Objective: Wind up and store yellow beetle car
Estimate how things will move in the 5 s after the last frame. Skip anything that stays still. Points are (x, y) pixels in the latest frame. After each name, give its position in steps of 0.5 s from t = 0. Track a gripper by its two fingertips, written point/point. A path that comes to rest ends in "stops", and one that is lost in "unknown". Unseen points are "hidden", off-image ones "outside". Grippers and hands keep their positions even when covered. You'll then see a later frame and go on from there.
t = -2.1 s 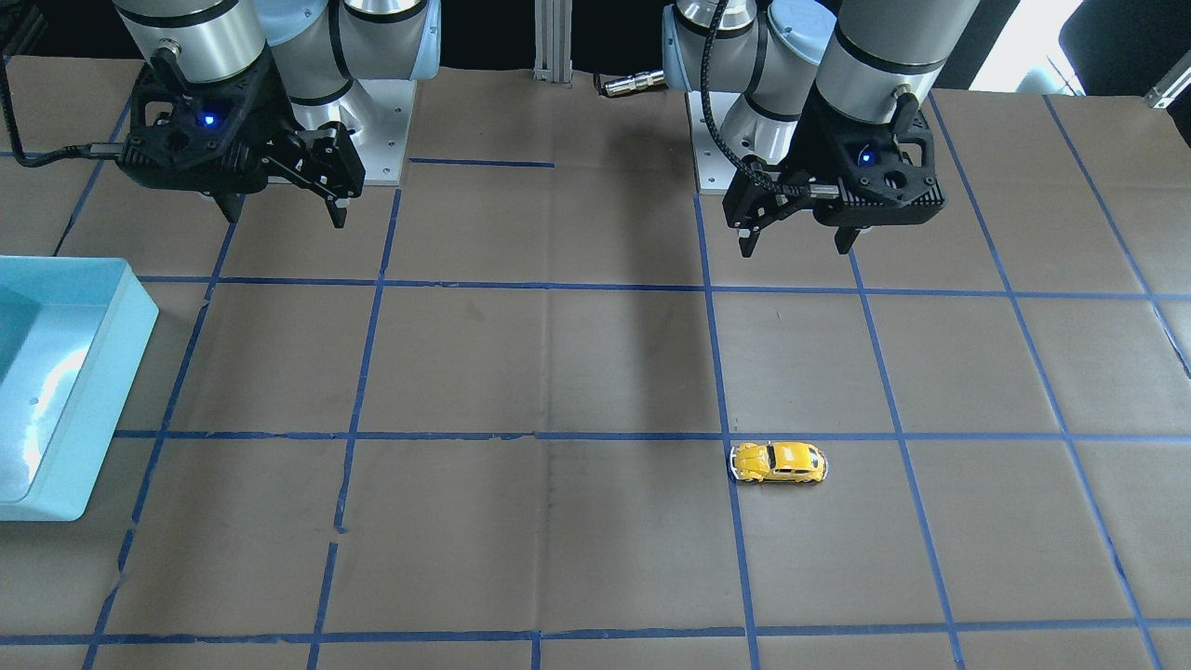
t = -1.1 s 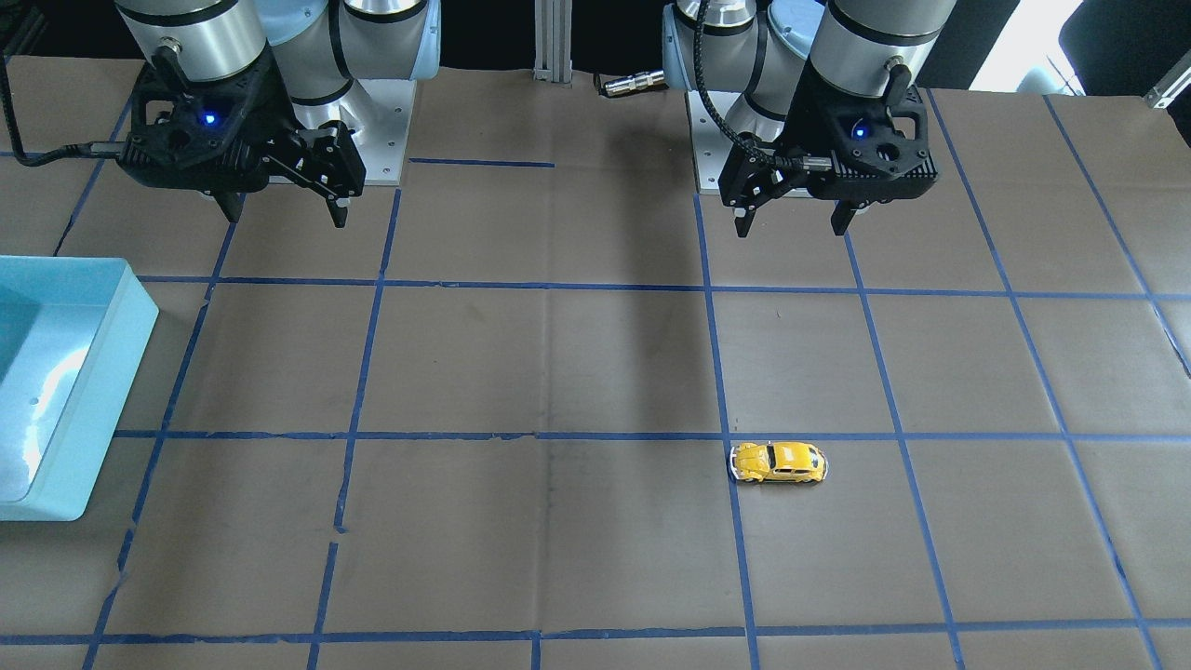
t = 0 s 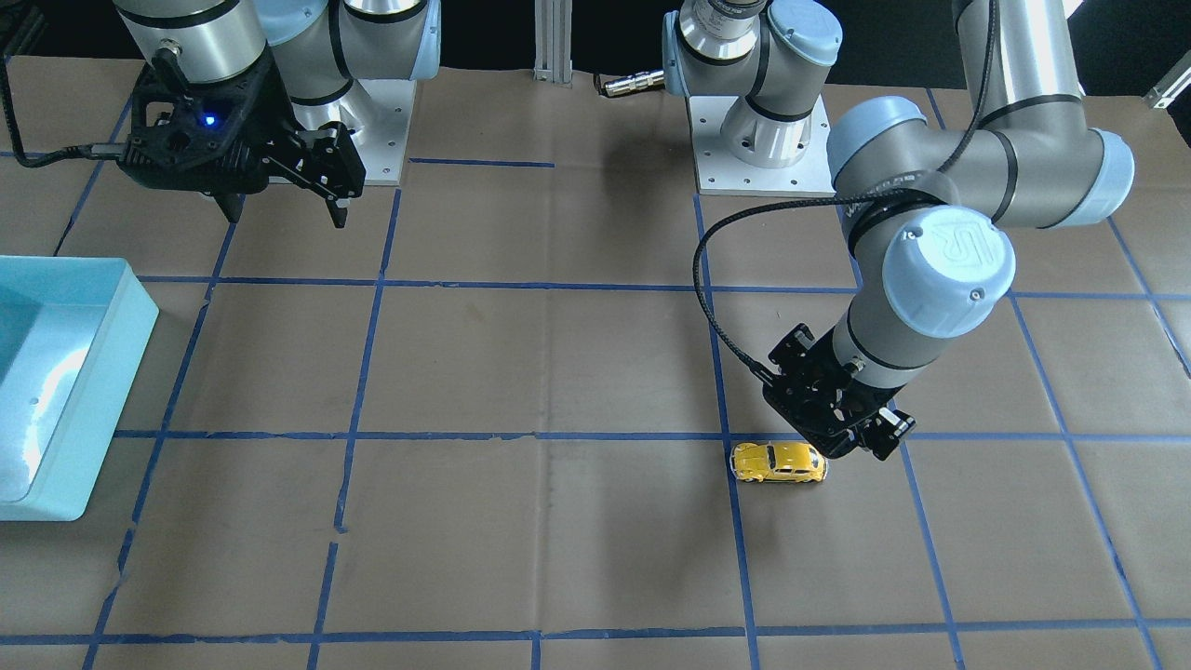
robot's left gripper: (842, 438)/(781, 384) (830, 446)/(782, 386) (815, 448)/(779, 386) (805, 488)/(779, 424) (797, 488)/(780, 424) (790, 476)/(781, 429) (790, 471)/(783, 439) stops

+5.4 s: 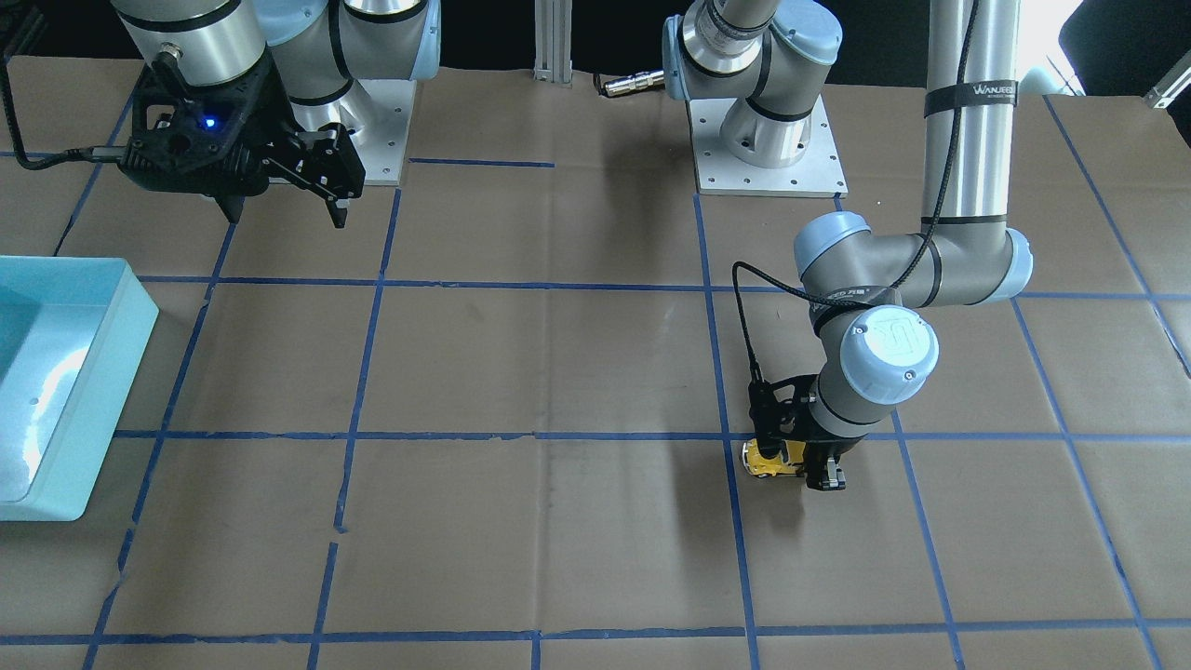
yellow beetle toy car: (789, 458) (801, 458) (818, 458) (838, 458) (858, 457) (876, 456) (887, 455) (898, 454) (912, 453) (925, 450) (869, 452)
robot's left gripper: (801, 470)/(794, 438) (817, 471)/(810, 439) (828, 471)/(821, 439) (849, 472)/(841, 440) (873, 471)/(865, 439) (889, 469)/(880, 437) (898, 467)/(889, 436) (913, 467)/(904, 435) (926, 466)/(917, 434) (940, 462)/(930, 430) (957, 475)/(936, 413)

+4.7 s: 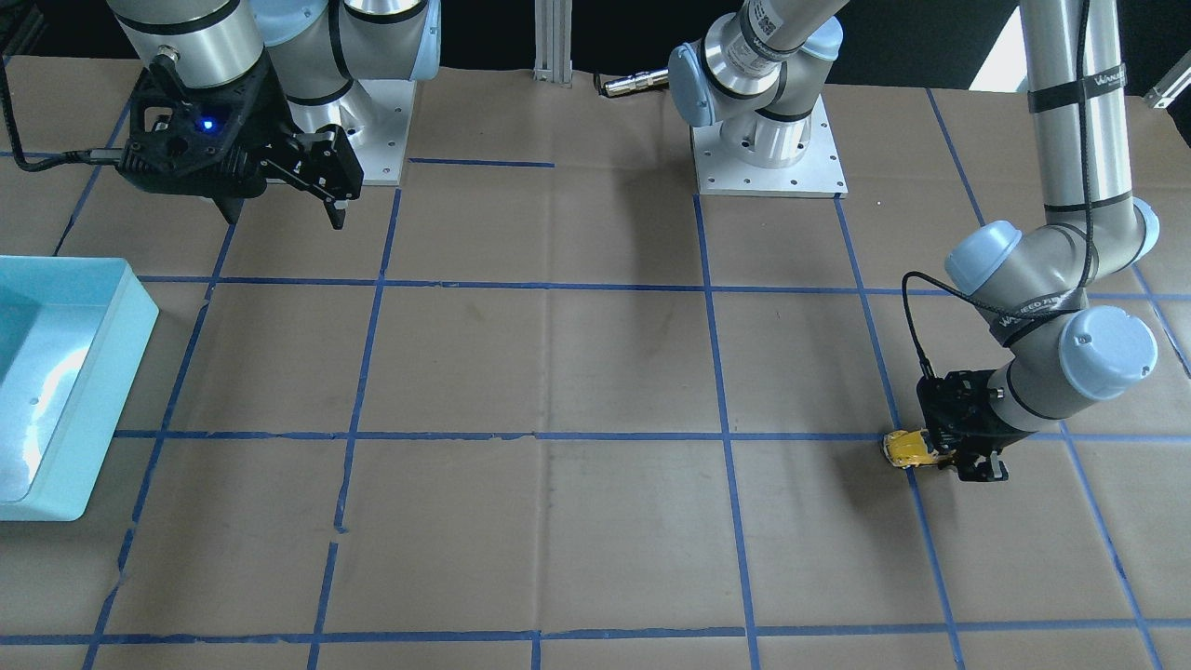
yellow beetle toy car: (930, 448) (831, 453) (606, 485) (362, 521) (117, 556) (18, 580) hidden hidden hidden hidden hidden
robot's left gripper: (944, 464)/(932, 427) (963, 477)/(940, 415) (948, 484)/(911, 419) (861, 461)/(799, 406) (787, 419)/(712, 389) (783, 369)/(704, 366) (799, 354)/(719, 364) (814, 323)/(731, 334) (822, 287)/(738, 297) (827, 263)/(743, 273) (834, 245)/(749, 255)
robot's right gripper: (336, 222)/(240, 217) (336, 222)/(240, 218) (336, 222)/(240, 218) (336, 222)/(240, 218) (336, 222)/(240, 218) (336, 222)/(240, 218) (336, 222)/(240, 217) (328, 229)/(231, 225) (243, 262)/(140, 283) (148, 302)/(51, 353) (19, 364)/outside

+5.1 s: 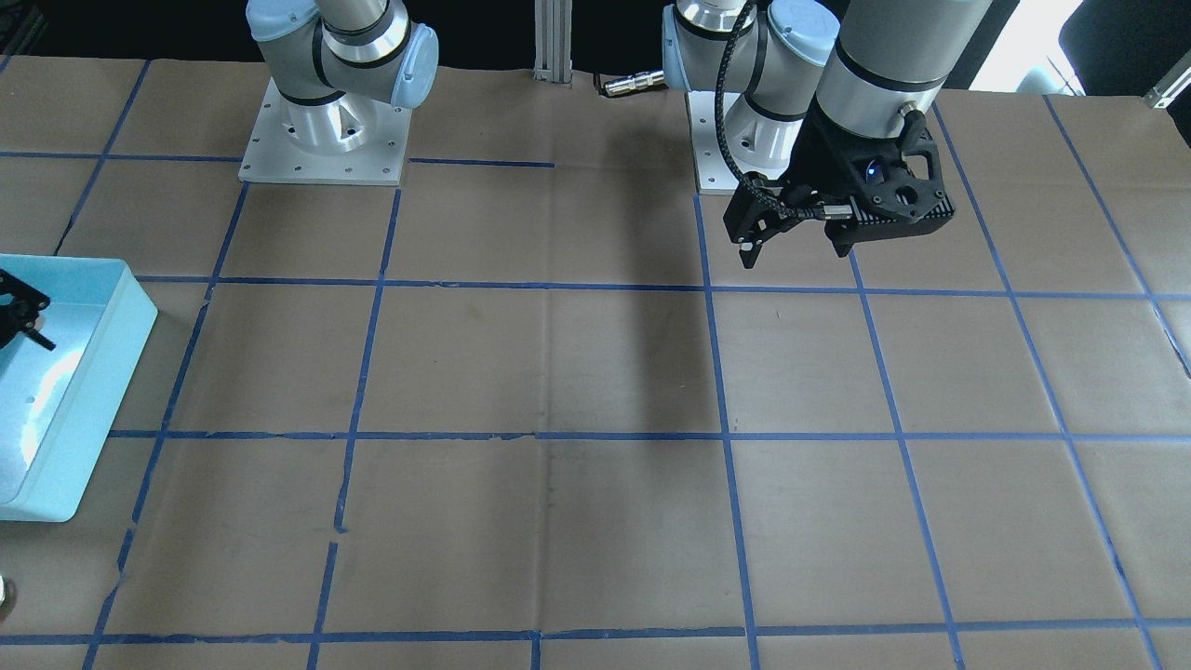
robot's left gripper: (834, 239)/(750, 249) (834, 229)/(747, 228) stops

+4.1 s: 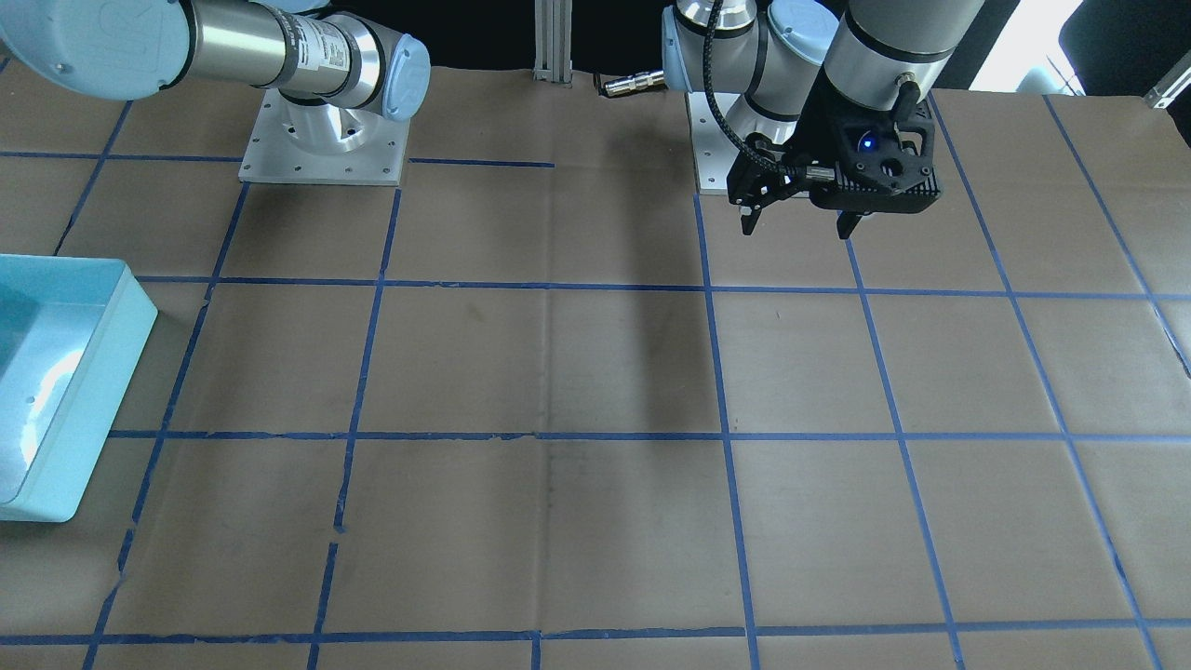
robot's left gripper: (835, 233)/(748, 229) (835, 234)/(748, 229) (835, 234)/(749, 229) (838, 234)/(751, 230) (858, 234)/(772, 233) (856, 234)/(771, 232) stops
robot's right gripper: outside outside outside outside outside outside (10, 399)/outside (25, 411)/outside (31, 412)/outside (34, 411)/outside (25, 407)/outside

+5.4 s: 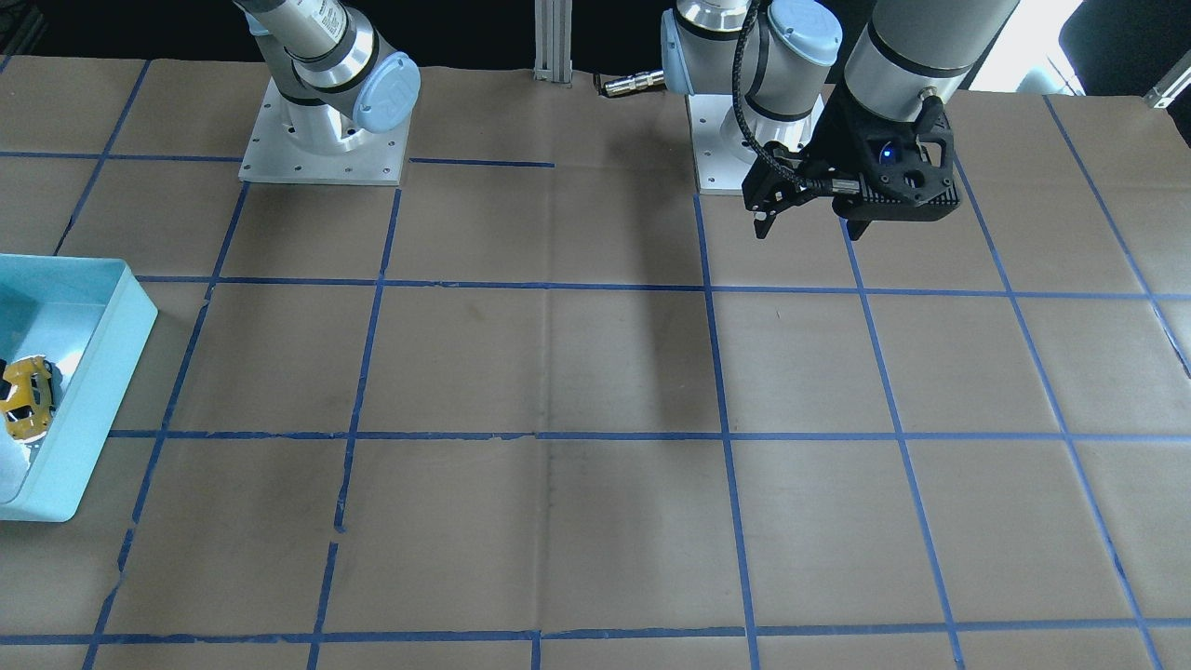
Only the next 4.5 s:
robot's right gripper: outside outside (1, 296)/outside (121, 276)/(9, 286) (269, 251)/(164, 260) (374, 232)/(276, 237) (386, 217)/(293, 220) (361, 216)/(267, 216) stops

